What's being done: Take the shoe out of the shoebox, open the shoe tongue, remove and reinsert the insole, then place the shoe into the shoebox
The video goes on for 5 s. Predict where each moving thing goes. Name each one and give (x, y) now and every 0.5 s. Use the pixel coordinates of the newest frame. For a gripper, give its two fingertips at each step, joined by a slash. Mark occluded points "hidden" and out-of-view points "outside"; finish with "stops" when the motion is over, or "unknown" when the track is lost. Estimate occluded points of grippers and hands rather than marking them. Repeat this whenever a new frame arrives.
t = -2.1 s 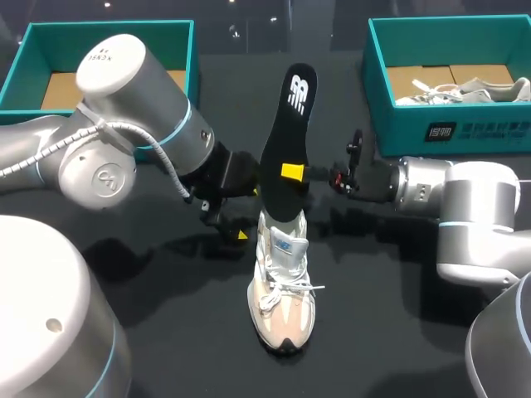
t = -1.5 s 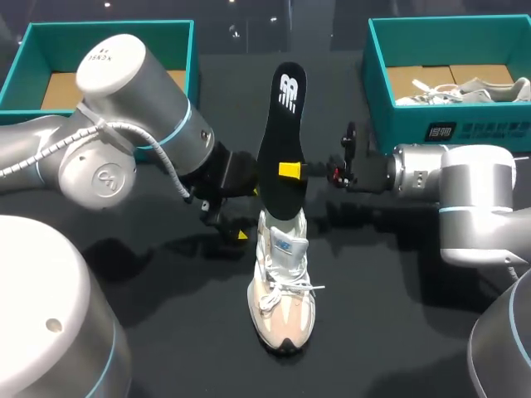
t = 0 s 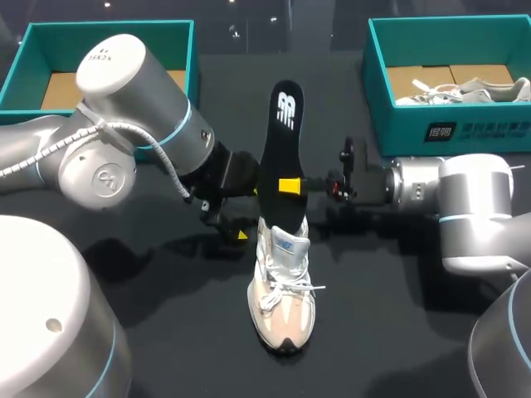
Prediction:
black insole: (282, 162) (284, 170) (283, 176) (284, 185) (285, 195) (284, 200) (283, 201) (280, 200) (277, 197) stops
robot's right gripper: (278, 187)/(278, 186) (280, 195)/(280, 194) (279, 199)/(279, 199) (281, 209)/(281, 209) (281, 220)/(282, 220) (279, 224)/(279, 224) (278, 228)/(278, 227) (275, 227)/(276, 227) (273, 221)/(274, 220) (275, 220)/(276, 218) (276, 216)/(277, 213)

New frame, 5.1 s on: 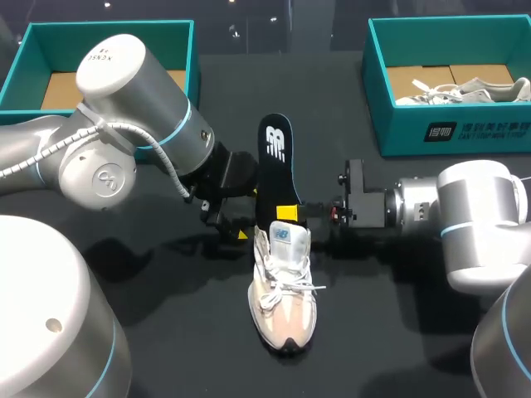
black insole: (279, 195) (279, 195) (279, 196) (281, 204) (282, 216) (281, 220) (280, 219) (281, 219) (282, 230) (283, 242) (283, 244)
robot's right gripper: (276, 214)/(277, 212) (275, 206)/(276, 203) (277, 194)/(277, 193) (280, 200)/(280, 200) (279, 217)/(280, 218) (277, 222)/(277, 222) (274, 213)/(275, 211) (272, 198)/(272, 197) (274, 206)/(274, 206) (271, 223)/(272, 224) (271, 213)/(272, 212)

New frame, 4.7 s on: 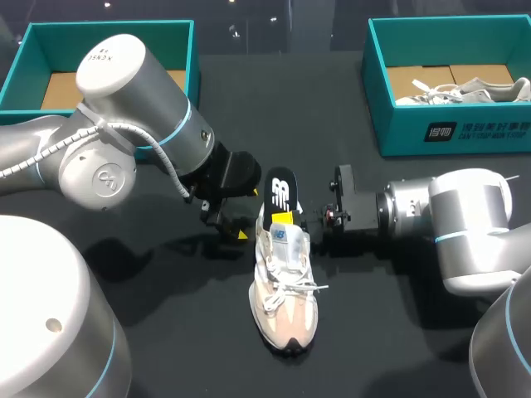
black insole: (283, 245) (283, 244) (283, 247) (283, 255) (283, 262) (284, 267) stops
robot's left gripper: (251, 199)/(243, 237) (251, 199)/(243, 237) (251, 199)/(243, 237) (251, 199)/(243, 237) (251, 199)/(243, 237) (251, 199)/(243, 237) (251, 199)/(243, 237) (251, 199)/(243, 237) (252, 198)/(243, 236) (242, 187)/(233, 226) (233, 183)/(220, 222)
robot's right gripper: (271, 222)/(272, 222) (271, 207)/(272, 206) (274, 209)/(274, 209) (272, 223)/(272, 223) (269, 204)/(270, 204) (272, 222)/(272, 222) (264, 212)/(266, 212) (268, 215)/(269, 215) (264, 213)/(267, 212) (274, 203)/(280, 203) (295, 202)/(301, 203)

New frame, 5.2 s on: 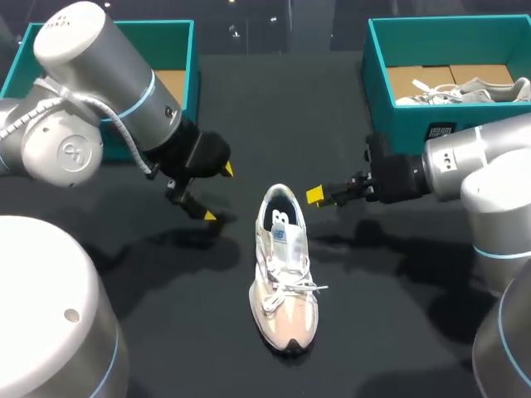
robot's left gripper: (226, 179)/(212, 218) (207, 167)/(186, 205) (190, 157)/(162, 191) (165, 128)/(135, 160) stops
robot's right gripper: (307, 200)/(315, 203) (336, 191)/(345, 195) (344, 178)/(356, 184) (328, 179)/(328, 179) (322, 180)/(322, 180) (289, 192)/(289, 193) (291, 199)/(291, 199) (283, 199)/(283, 199) (276, 216)/(276, 216) (289, 224)/(289, 224) (285, 222)/(286, 222)

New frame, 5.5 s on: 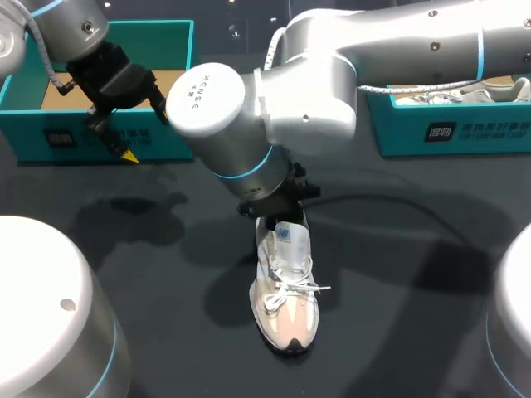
robot's right gripper: (295, 226)/(295, 226) (288, 231)/(288, 231) (293, 228)/(293, 228) (289, 237)/(289, 237) (281, 227)/(281, 227) (281, 244)/(282, 244) (278, 234)/(286, 234) (272, 240)/(290, 238) (262, 244)/(305, 240) (260, 243)/(306, 240) (269, 242)/(306, 241)

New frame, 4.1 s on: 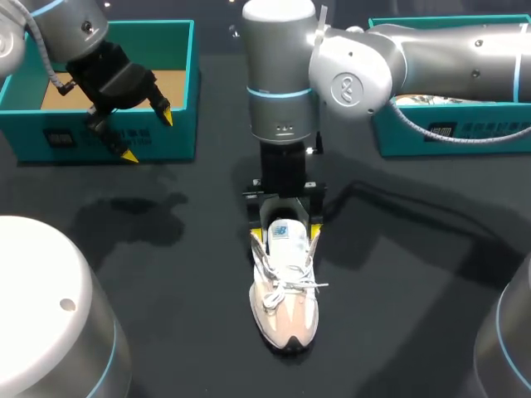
robot's right gripper: (262, 243)/(307, 240) (260, 243)/(306, 240) (268, 242)/(307, 240) (264, 240)/(304, 239) (267, 241)/(307, 240) (264, 248)/(308, 243) (268, 263)/(311, 259) (267, 286)/(312, 284) (291, 286)/(301, 285) (291, 262)/(299, 260) (291, 254)/(298, 252)

